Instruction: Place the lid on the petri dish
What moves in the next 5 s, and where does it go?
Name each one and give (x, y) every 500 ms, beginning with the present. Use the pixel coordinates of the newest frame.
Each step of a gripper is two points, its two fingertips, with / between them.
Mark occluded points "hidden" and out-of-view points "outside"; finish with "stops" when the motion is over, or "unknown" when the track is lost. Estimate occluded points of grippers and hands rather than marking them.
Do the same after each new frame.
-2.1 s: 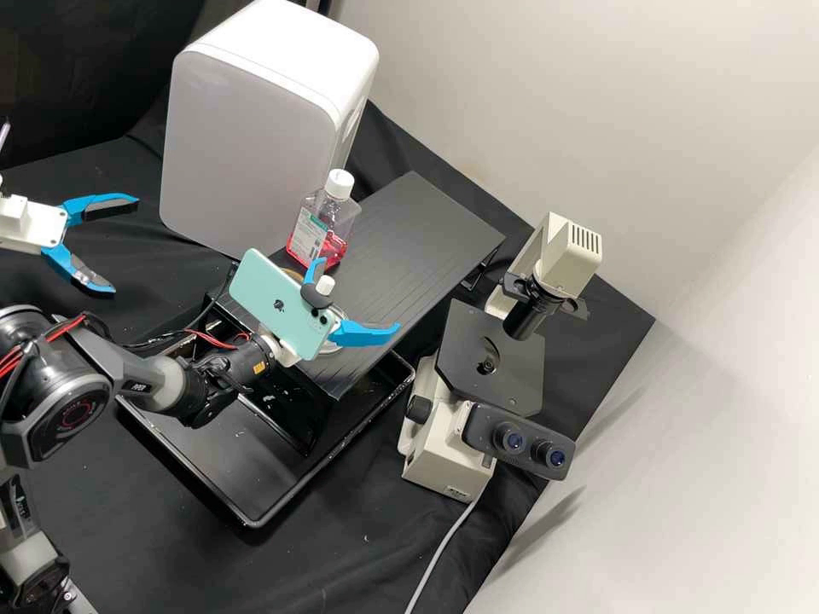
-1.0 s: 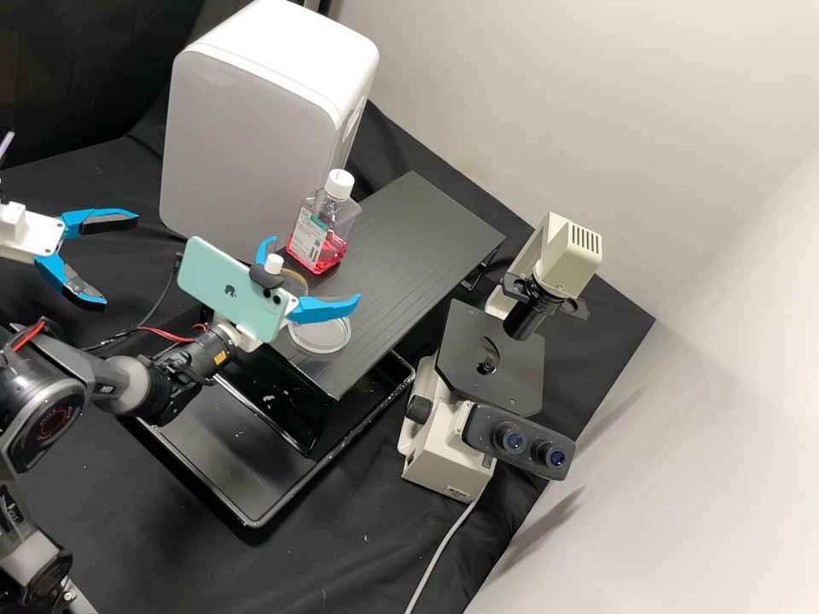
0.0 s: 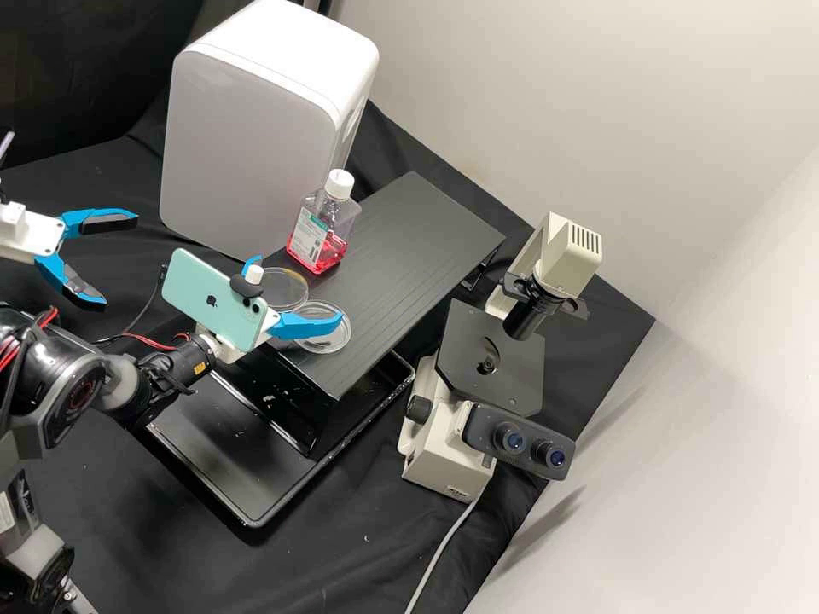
robot's right gripper: (337, 321)/(254, 261) (333, 314)/(248, 255) (315, 295)/(224, 244) (317, 299)/(228, 251) (331, 307)/(247, 250) (320, 317)/(234, 265) (325, 328)/(242, 272) (316, 313)/(262, 276) (322, 318)/(269, 280) (338, 332)/(288, 291) (333, 349)/(283, 304)

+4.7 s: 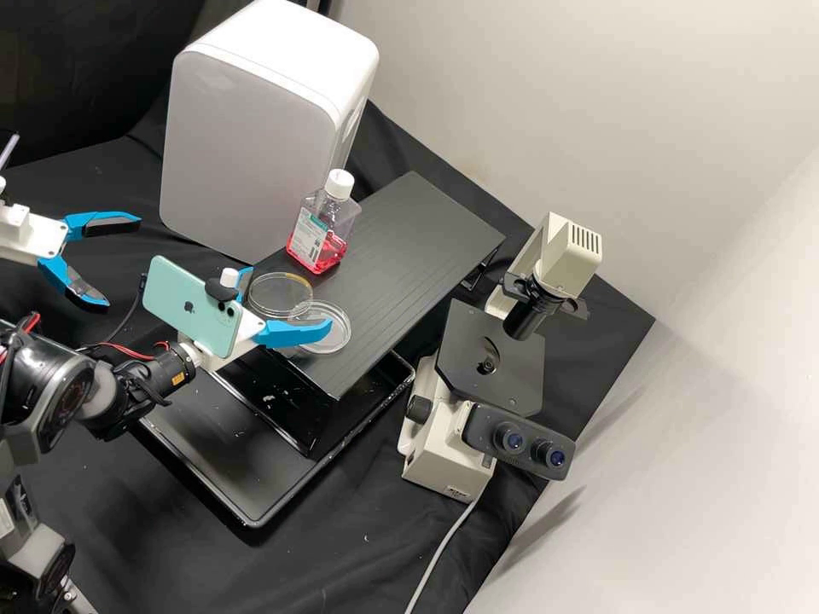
clear petri dish lid with yellow mark: (280, 296) (291, 300) (307, 307) (319, 315) (326, 330) stops
robot's left gripper: (100, 298)/(132, 222) (100, 298)/(132, 223) (100, 301)/(132, 226) (102, 302)/(134, 228) (103, 301)/(135, 227) (106, 298)/(136, 224) (106, 301)/(137, 226) (107, 303)/(137, 229) (109, 301)/(137, 227) (111, 297)/(137, 224) (121, 275)/(128, 189)
robot's right gripper: (316, 313)/(262, 276) (319, 316)/(265, 278) (334, 329)/(282, 289) (340, 351)/(291, 305) (341, 363)/(265, 293) (340, 369)/(266, 296) (348, 397)/(284, 315) (341, 375)/(298, 321) (340, 373)/(297, 318) (345, 388)/(278, 306) (339, 376)/(270, 296)

